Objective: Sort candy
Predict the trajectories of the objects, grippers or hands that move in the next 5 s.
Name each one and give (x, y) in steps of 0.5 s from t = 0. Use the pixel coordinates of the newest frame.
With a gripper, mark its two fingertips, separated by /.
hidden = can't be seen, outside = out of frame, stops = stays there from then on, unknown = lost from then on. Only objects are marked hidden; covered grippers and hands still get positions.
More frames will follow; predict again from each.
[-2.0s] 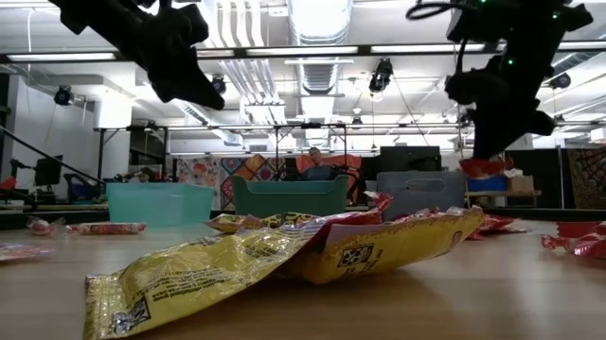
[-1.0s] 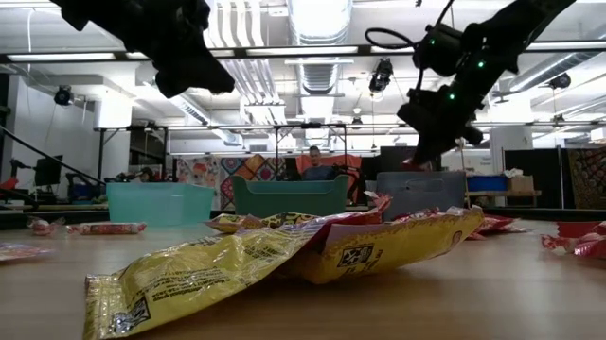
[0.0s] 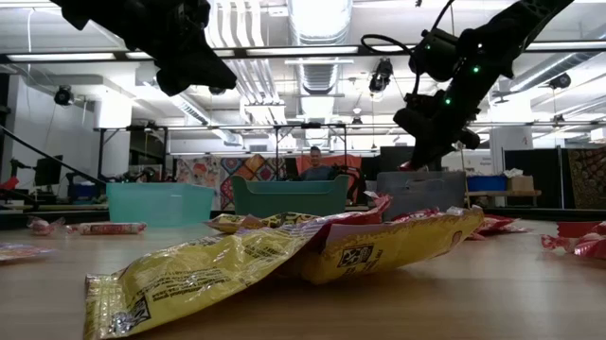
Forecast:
red candy packet: (409, 169) (415, 186) hidden hidden hidden hidden hidden hidden hidden hidden hidden
yellow candy packet: (237, 224) (237, 224) (237, 224) (237, 224) (237, 224) (236, 223) (234, 222) (266, 121) (269, 153) (274, 169) hidden
robot's left gripper: (233, 85)/(233, 82) (233, 83)/(234, 81) (232, 84)/(232, 81) (209, 133)/(204, 127) (240, 200)/(236, 209) (234, 228)/(232, 235) (233, 221)/(233, 222) (265, 121)/(265, 121) (269, 153)/(269, 153) (273, 154)/(274, 155) (273, 147)/(277, 147)
robot's right gripper: (412, 167)/(413, 167) (404, 159)/(411, 160) (387, 106)/(391, 114) (405, 63)/(403, 78) (405, 64)/(404, 79) (406, 66)/(404, 80) (411, 70)/(409, 83) (406, 73)/(405, 84) (403, 75)/(403, 86) (401, 70)/(402, 86) (400, 69)/(403, 86)

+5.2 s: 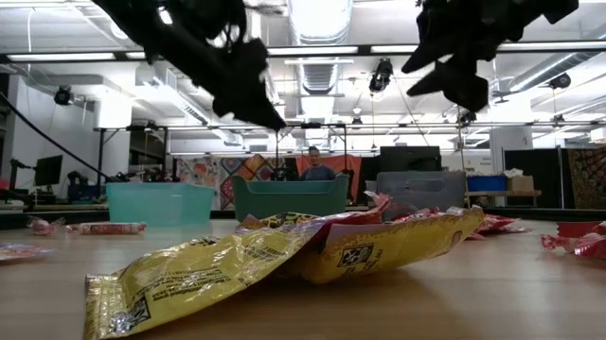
wrapped candy roll: hidden hidden (481, 220) (439, 160) (386, 84) (338, 42) (293, 23) (288, 27) (245, 82) hidden hidden
robot's left gripper: (279, 125)/(283, 123) (276, 79)/(276, 74) (276, 86)/(276, 81) (276, 88)/(277, 83) (286, 50)/(285, 36) (279, 16)/outside (286, 7)/outside (291, 2)/outside (261, 69)/(262, 67) (179, 157)/(182, 157) (175, 165)/(183, 164)
robot's right gripper: (404, 77)/(409, 95) (452, 190)/(466, 198) (464, 225)/(478, 228) (471, 219)/(473, 220) (397, 106)/(397, 109) (315, 30)/(314, 33) (284, 12)/(284, 14) (278, 18)/(279, 24) (288, 57)/(293, 68) (294, 81)/(301, 90) (300, 93)/(308, 105)

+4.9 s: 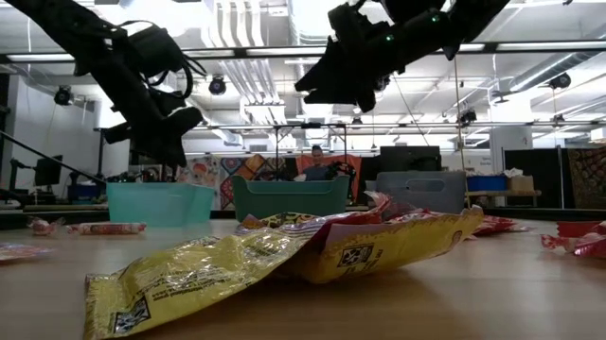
wrapped candy roll: (426, 216) (426, 216) (426, 216) hidden hidden (435, 221) (421, 206) (355, 134) (274, 51) (270, 57) (258, 93)
robot's left gripper: (175, 166)/(182, 165) (207, 133)/(213, 129) (234, 86)/(237, 81) (241, 101)/(244, 97) (244, 103)/(247, 99) (244, 103)/(247, 99) (244, 103)/(247, 98) (248, 74)/(247, 65) (262, 62)/(253, 43) (291, 57)/(287, 47) (277, 97)/(277, 93)
robot's right gripper: (298, 90)/(306, 101) (320, 123)/(330, 136) (417, 179)/(432, 183) (431, 195)/(446, 198) (441, 229)/(456, 228) (431, 224)/(445, 223) (434, 216)/(434, 216) (324, 116)/(324, 116) (271, 38)/(271, 38) (271, 36)/(271, 37) (274, 35)/(278, 46)

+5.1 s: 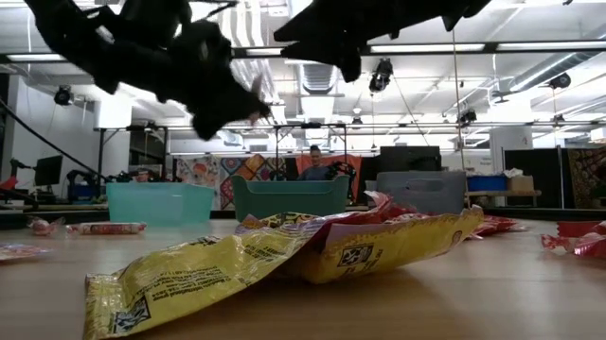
wrapped candy roll: (256, 100) (185, 134) (176, 180) hidden hidden hidden hidden hidden hidden hidden hidden
red candy packet: (417, 217) (417, 217) (417, 217) (417, 217) (417, 217) (417, 219) (417, 223) (414, 222) (389, 170) (381, 136) (406, 169)
robot's left gripper: (264, 119)/(265, 116) (174, 154)/(176, 154) (167, 173)/(171, 176) (179, 148)/(184, 149) (186, 116)/(185, 115) (189, 115)/(187, 114) (195, 113)/(192, 113) (192, 120)/(189, 121) (184, 123)/(181, 122) (170, 126)/(166, 125) (163, 131)/(160, 130)
robot's right gripper: (278, 41)/(284, 54) (282, 50)/(290, 66) (284, 56)/(293, 71) (300, 71)/(308, 90) (408, 162)/(421, 173) (423, 205)/(436, 210) (416, 239)/(427, 241) (404, 236)/(405, 237) (375, 167)/(375, 167) (372, 125)/(373, 125) (404, 166)/(404, 166)

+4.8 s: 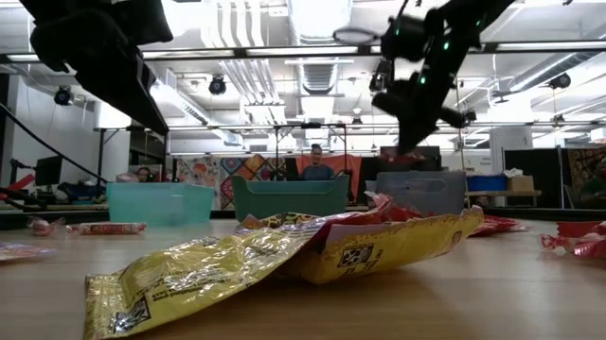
red candy packet: (402, 158) (411, 186) hidden hidden hidden hidden hidden hidden hidden hidden hidden
wrapped candy roll: (107, 229) (107, 229) (107, 229) (107, 229) (107, 229) (107, 229) (107, 229) (128, 196) (156, 133) hidden hidden
robot's left gripper: (163, 131)/(160, 130) (163, 131)/(160, 130) (148, 141)/(145, 139) (116, 186)/(111, 188) (102, 221)/(96, 225) (100, 229)/(95, 233) (98, 230)/(97, 232) (122, 193)/(122, 193) (151, 136)/(152, 136) (153, 156)/(157, 158) (159, 153)/(164, 155)
robot's right gripper: (401, 153)/(402, 153) (398, 176)/(403, 175) (389, 163)/(398, 163) (385, 161)/(394, 161) (384, 160)/(393, 160) (384, 160)/(393, 160) (384, 160)/(393, 160) (384, 160)/(393, 160) (383, 160)/(392, 160) (383, 159)/(391, 160) (375, 141)/(384, 144)

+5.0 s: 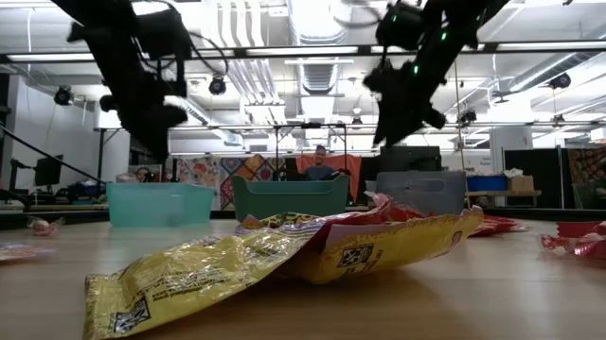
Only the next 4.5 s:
robot's left gripper: (159, 153)/(164, 155) (160, 121)/(160, 119) (169, 119)/(167, 118) (176, 116)/(175, 115) (175, 118)/(174, 117) (178, 117)/(177, 116) (183, 113)/(183, 112) (186, 112)/(185, 110) (187, 110)/(186, 109) (190, 107)/(189, 106)
robot's right gripper: (375, 141)/(384, 144) (380, 104)/(385, 115) (407, 165)/(411, 169) (404, 193)/(406, 191) (402, 208)/(403, 202) (406, 226)/(406, 221) (396, 208)/(396, 208) (373, 144)/(373, 144) (397, 174)/(392, 172) (394, 225)/(388, 216)

